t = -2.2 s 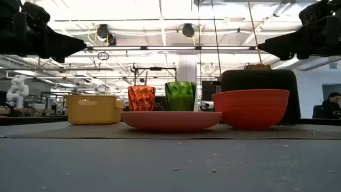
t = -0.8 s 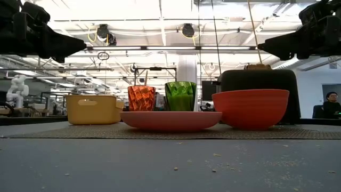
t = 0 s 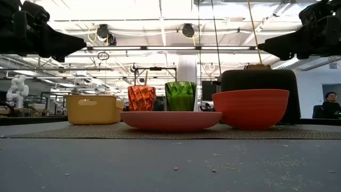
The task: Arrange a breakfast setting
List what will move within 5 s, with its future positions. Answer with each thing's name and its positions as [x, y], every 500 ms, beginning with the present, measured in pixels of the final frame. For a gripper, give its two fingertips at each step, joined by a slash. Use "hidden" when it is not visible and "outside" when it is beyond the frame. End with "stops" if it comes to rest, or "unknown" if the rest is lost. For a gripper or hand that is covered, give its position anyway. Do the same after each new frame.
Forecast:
robot's left gripper: [87, 45]/[84, 42] [87, 31]/[85, 26] [83, 26]/[82, 14] outside outside outside outside outside outside outside outside

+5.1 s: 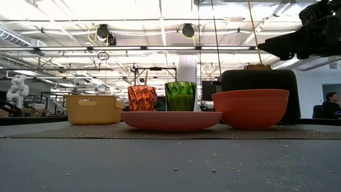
orange cereal box: hidden hidden hidden hidden [18, 21] [64, 14] [115, 15] [132, 21] stops
robot's right gripper: [266, 50]/[260, 53] [266, 50]/[260, 53] [266, 50]/[260, 53] [266, 50]/[260, 53] [267, 44]/[259, 49] [269, 34]/[258, 44] [270, 21]/[258, 43] outside/[247, 21] outside/[208, 6] outside/[185, 11] [191, 4]/[176, 30]

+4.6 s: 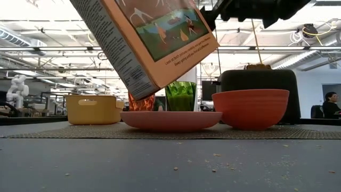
orange cereal box: [133, 22] [133, 22] [135, 21] [134, 21] [132, 22] [130, 22] [140, 52] [141, 58] [188, 54] [252, 96] [266, 112]
pink plate: [171, 121] [171, 121] [171, 121] [171, 121] [171, 121] [171, 121] [171, 121] [171, 118] [162, 111] [99, 97] [74, 121]
red bowl: [251, 109] [251, 109] [251, 109] [251, 109] [251, 109] [251, 109] [254, 109] [264, 110] [268, 110] hidden [269, 97]
robot's right gripper: outside/[183, 17] [190, 7]/[176, 34] [188, 16]/[175, 39] [185, 19]/[177, 33] [184, 21]/[177, 33] [183, 18]/[177, 31] outside outside/[188, 6] [192, 16]/[189, 22] [192, 31]/[190, 36] [200, 9]/[198, 15]

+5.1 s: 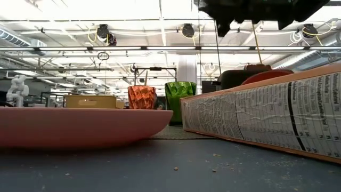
robot's right gripper: outside/[203, 7] outside outside outside outside outside outside outside outside outside outside

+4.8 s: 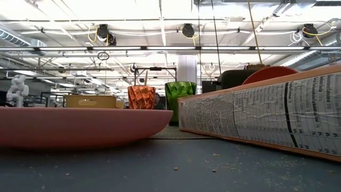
orange cereal box: [265, 112] [262, 111] [259, 111] [254, 111] [250, 109] [246, 74] [239, 58] [228, 49] [220, 48] [215, 48] [213, 44]
red bowl: [270, 95] [272, 96] hidden hidden hidden [287, 110] stops

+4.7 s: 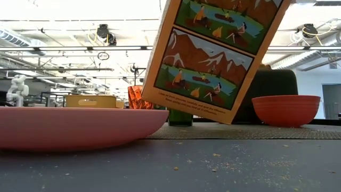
orange cereal box: [214, 47] [212, 43] [209, 38] [208, 37] [207, 32] [206, 29] [203, 23] [202, 18] [202, 13] [199, 8] [199, 5]
robot's left gripper: outside outside outside [156, 8]/outside [145, 25]/[142, 17] [115, 52]/[114, 49] [132, 60]/[132, 49] [136, 56]/[138, 44] [132, 64]/[133, 56] [141, 56]/[145, 48] [151, 39]/[157, 27]

